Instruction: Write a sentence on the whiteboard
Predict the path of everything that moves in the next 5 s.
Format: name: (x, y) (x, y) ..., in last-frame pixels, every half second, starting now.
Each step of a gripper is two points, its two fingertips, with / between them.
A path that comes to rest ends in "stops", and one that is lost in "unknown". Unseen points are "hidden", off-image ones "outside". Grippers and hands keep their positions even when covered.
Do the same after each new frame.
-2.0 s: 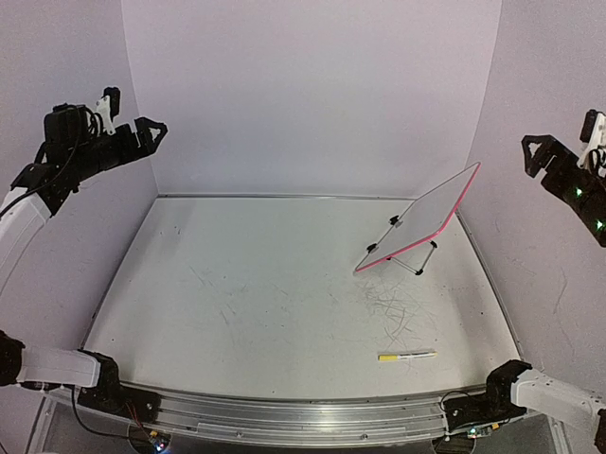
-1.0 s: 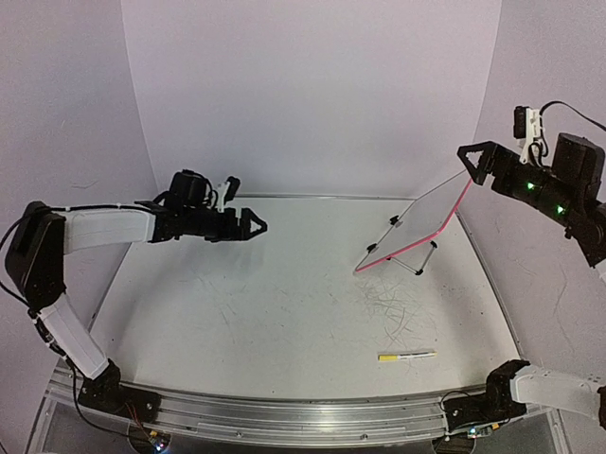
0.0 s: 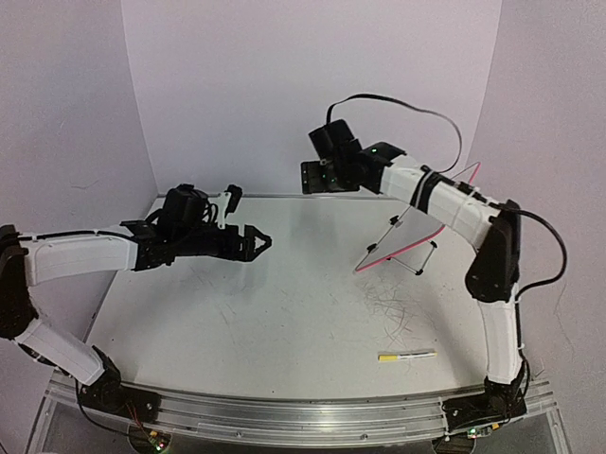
pink-framed whiteboard: (421, 218) (421, 218) (421, 218) (423, 218) (428, 221) (436, 226) (440, 228) (443, 230) stops
left gripper: (272, 244)/(270, 239) (257, 257)/(256, 252) (259, 264)/(258, 258) (259, 267)/(258, 261) (260, 270)/(260, 265) (263, 271)/(263, 266) (266, 270)/(265, 265) (268, 268)/(267, 263) stops
right gripper: (305, 188)/(304, 168) (327, 234)/(334, 232) (345, 241)/(357, 239) (359, 254)/(372, 250) (370, 263)/(381, 259) (385, 273)/(396, 270) (393, 273)/(404, 270) (395, 277)/(407, 272) (392, 284)/(404, 275) (397, 287)/(408, 279) (403, 291)/(411, 284)

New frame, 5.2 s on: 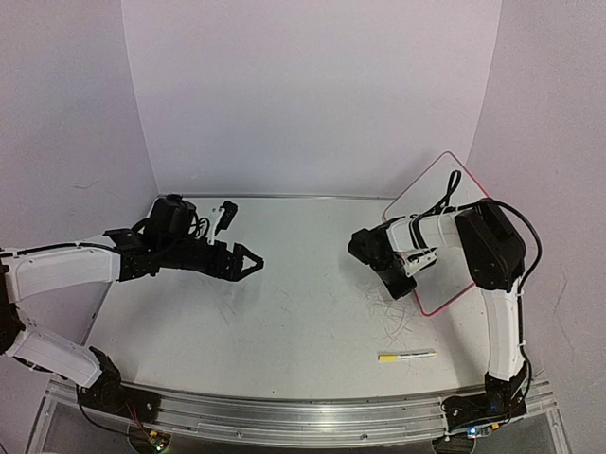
pink-framed whiteboard: (445, 231) (446, 231) (425, 232) (379, 228) (329, 237) (309, 249) (315, 259) (321, 257) stops
left gripper: (263, 265)/(262, 260) (265, 268)/(264, 262) (271, 262)/(271, 257) (265, 246)/(264, 242) (244, 235)/(243, 231) (237, 239)/(235, 234) (241, 247)/(240, 241) (254, 246)/(253, 240) (262, 248)/(261, 242) (262, 256)/(261, 250) (262, 264)/(261, 258)
right gripper: (405, 292)/(413, 286) (415, 299)/(422, 293) (408, 306)/(413, 299) (380, 307)/(386, 302) (360, 307)/(365, 305) (354, 310)/(360, 308) (366, 316)/(372, 313) (369, 313)/(375, 310) (371, 311)/(379, 310) (371, 310)/(381, 314) (370, 310)/(382, 318)

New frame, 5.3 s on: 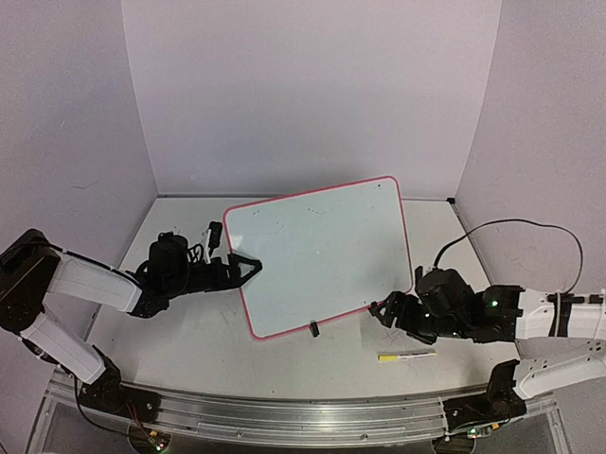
white marker pen: (411, 356) (411, 356) (411, 356) (411, 357) (416, 321) (374, 247) (348, 219) (338, 224) (329, 236) (325, 251) (321, 268)
yellow marker cap: (387, 358) (387, 358) (389, 360) (394, 367) (405, 339) (365, 279) (337, 254) (322, 259) (305, 268) (299, 277) (295, 288)
left gripper: (262, 268)/(260, 262) (245, 256)/(244, 250) (237, 244)/(236, 238) (242, 233)/(241, 226) (309, 270)/(307, 263) (338, 271)/(336, 263) (344, 263)/(342, 256) (331, 267)/(330, 260) (312, 277)/(312, 270) (305, 287)/(306, 281) (300, 297)/(301, 292)
right gripper: (370, 309)/(383, 320) (399, 341)/(401, 337) (416, 359)/(412, 349) (415, 358)/(411, 353) (417, 317)/(417, 311) (371, 249)/(373, 242) (344, 221)/(347, 215) (340, 219)/(342, 212) (341, 219)/(343, 211) (328, 242)/(328, 234) (310, 273)/(307, 267)

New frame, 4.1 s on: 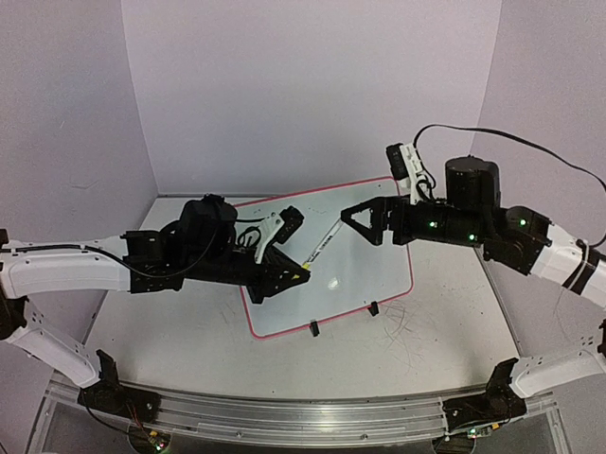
white marker pen: (328, 238) (324, 256) (321, 271) (319, 275) (318, 277) (313, 268) (312, 257) (312, 252) stops
yellow marker cap: (302, 270) (298, 280) (294, 290) (291, 294) (289, 295) (286, 286) (285, 279) (283, 276) stops
left gripper: (309, 279)/(309, 272) (304, 290)/(304, 283) (299, 299)/(300, 293) (296, 302)/(297, 297) (294, 303)/(295, 297) (291, 294)/(292, 289) (290, 288)/(292, 282) (289, 285)/(291, 279) stops
right gripper: (341, 219)/(343, 211) (323, 250)/(322, 243) (308, 278)/(305, 272) (307, 288)/(304, 281) (307, 290)/(303, 284) (310, 273)/(307, 266) (302, 267)/(301, 260) (290, 271)/(291, 263) (287, 272)/(289, 263) (286, 271)/(288, 263) (287, 265)/(289, 257)

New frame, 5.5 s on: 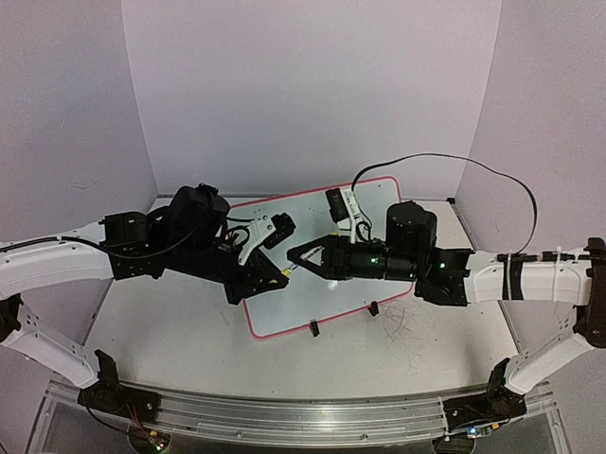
white marker pen: (311, 253) (310, 255) (339, 234) (404, 192) (428, 185) (415, 203) (413, 209) (422, 201) (441, 209) (415, 206) (399, 203)
yellow marker cap: (281, 275) (281, 277) (273, 281) (237, 261) (193, 225) hidden hidden hidden (181, 294) stops
left gripper: (287, 285)/(289, 278) (286, 286)/(288, 280) (279, 290)/(280, 284) (243, 269)/(241, 263) (198, 256)/(191, 252) (196, 304)/(190, 302) (198, 305)/(188, 303) (199, 303)/(185, 302) (197, 285)/(186, 284) (187, 252)/(179, 242) (189, 242)/(184, 233)
right gripper: (288, 258)/(289, 251) (286, 267)/(287, 259) (319, 243)/(320, 235) (386, 194)/(389, 187) (409, 187)/(413, 179) (396, 205)/(400, 197) (394, 211)/(397, 203) (403, 202)/(407, 194) (423, 208)/(427, 202) (391, 207)/(397, 200) (376, 205)/(382, 198)

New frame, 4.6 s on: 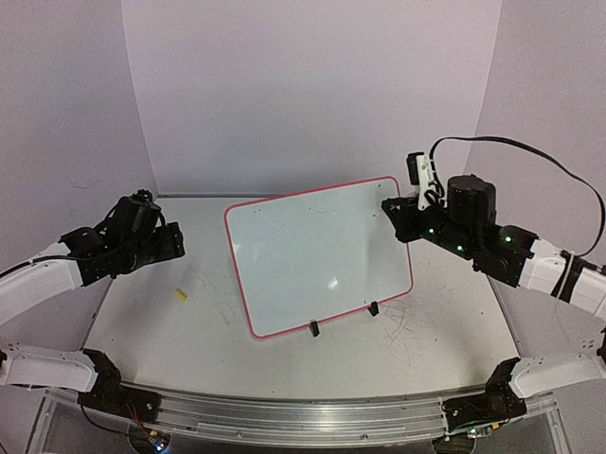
white marker pen: (407, 205) (396, 202) (400, 195) (394, 198) (381, 198) (369, 194) (362, 198) (343, 207) (296, 225) (285, 228) (274, 241)
left gripper: (184, 243)/(177, 230) (191, 242)/(187, 234) (201, 249)/(198, 242) (215, 258)/(212, 252) (226, 261)/(223, 254) (234, 262)/(230, 254) (239, 258)/(236, 251) (242, 255)/(240, 249) (242, 258)/(240, 252) stops
right gripper: (382, 206)/(387, 200) (375, 204)/(379, 197) (380, 196)/(385, 190) (376, 201)/(380, 194) (363, 202)/(367, 195) (351, 198)/(355, 190) (343, 201)/(347, 194) (324, 211)/(328, 203) (276, 233)/(280, 226) (264, 236)/(268, 229) (253, 251)/(257, 243)

